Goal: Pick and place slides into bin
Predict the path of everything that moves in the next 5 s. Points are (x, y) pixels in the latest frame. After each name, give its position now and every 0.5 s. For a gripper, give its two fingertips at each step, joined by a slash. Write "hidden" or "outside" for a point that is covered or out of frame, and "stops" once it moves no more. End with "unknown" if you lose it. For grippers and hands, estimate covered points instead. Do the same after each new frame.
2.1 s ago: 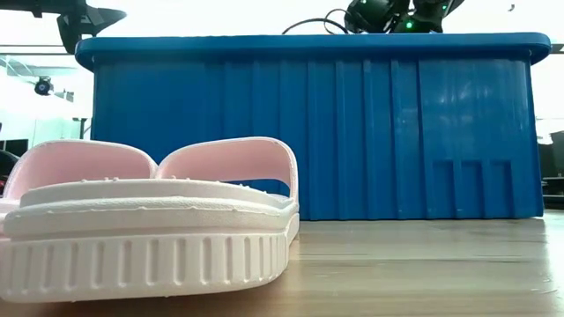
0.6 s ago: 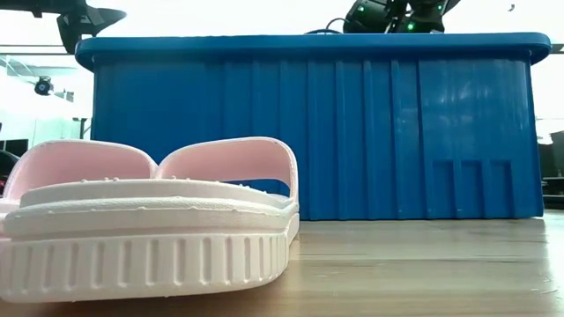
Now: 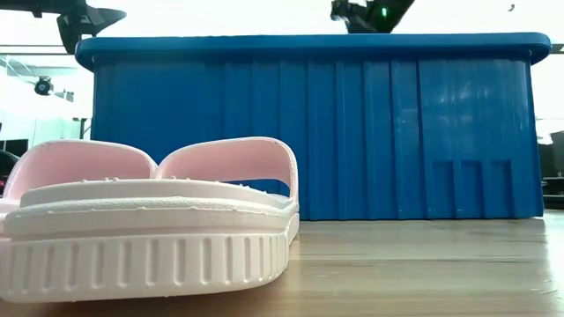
pink slide sandal: (161, 223) (161, 223) (161, 223) (161, 223) (161, 223) (161, 223) (164, 221) (211, 187) (227, 100) (234, 31) hidden
robot's right gripper: (326, 82)/(328, 82) outside outside outside (260, 5)/(252, 28) (245, 117)/(242, 113) (247, 152)/(241, 143) (249, 159)/(248, 154) (254, 113)/(254, 112) outside outside

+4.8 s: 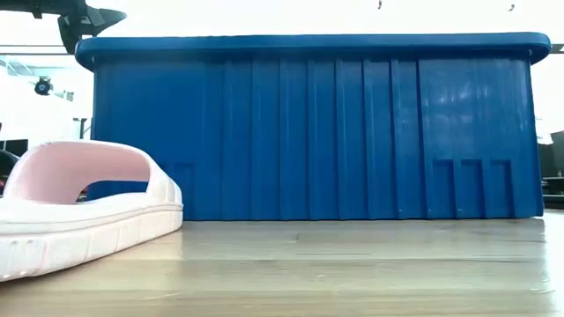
pink slide sandal: hidden (306, 3) (305, 21) hidden hidden hidden hidden hidden hidden hidden hidden
robot's right gripper: outside outside (297, 26)/(297, 26) (280, 71)/(280, 71) (276, 108)/(276, 108) (275, 127)/(275, 126) (280, 139)/(280, 138) (286, 150)/(286, 150) (290, 158)/(290, 158) (290, 159)/(290, 159) (293, 162)/(293, 156)

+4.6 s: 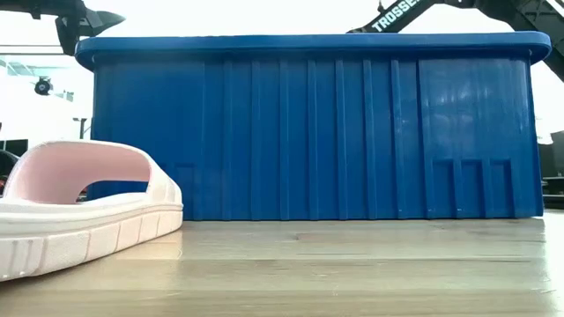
robot's right gripper: (291, 160)/(291, 160) (293, 163)/(294, 156) (291, 163)/(292, 156) (290, 160)/(290, 155) (294, 156)/(293, 151) (283, 143)/(283, 139) (291, 120)/(291, 120) (311, 117)/(311, 117) (314, 106)/(314, 106) (320, 123)/(320, 123) (319, 126)/(319, 126)

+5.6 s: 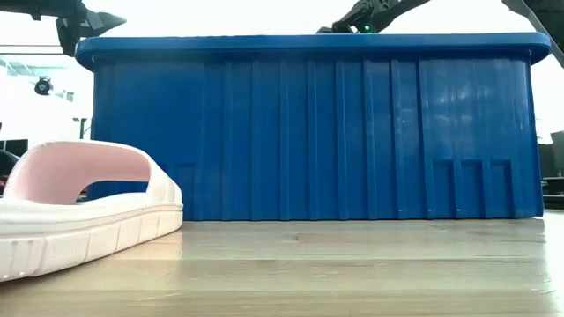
robot's right gripper: (320, 125)/(320, 125) (320, 125)/(320, 125) (321, 126)/(321, 126) (330, 138)/(330, 138) (335, 151)/(335, 151) (332, 150)/(332, 150) (327, 134)/(327, 134) (290, 104)/(290, 104) (288, 108)/(288, 106) (258, 88)/(261, 89) (277, 131)/(277, 131)

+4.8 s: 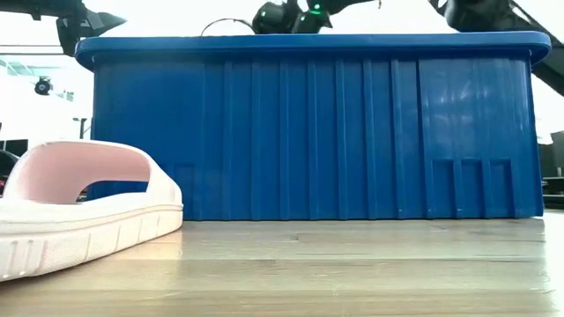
robot's left gripper: (125, 17)/outside (126, 17)/outside (125, 17)/outside (125, 17)/outside (125, 17)/outside (125, 17)/outside (125, 17)/outside (125, 17)/outside (125, 17)/outside (125, 17)/outside outside
robot's right gripper: (267, 113)/(268, 113) (283, 143)/(282, 142) (279, 160)/(279, 157) (280, 171)/(280, 168) (286, 170)/(286, 170) (293, 169)/(293, 169) (296, 169)/(296, 169) (297, 170)/(296, 167) (290, 143)/(289, 141) (259, 20)/(264, 30) outside

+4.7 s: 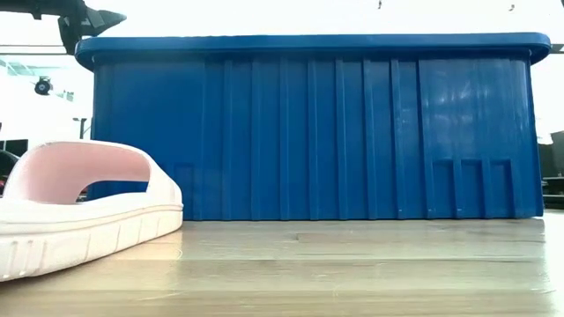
robot's left gripper: (126, 15)/outside outside outside outside outside outside outside outside outside outside (160, 86)/(120, 63)

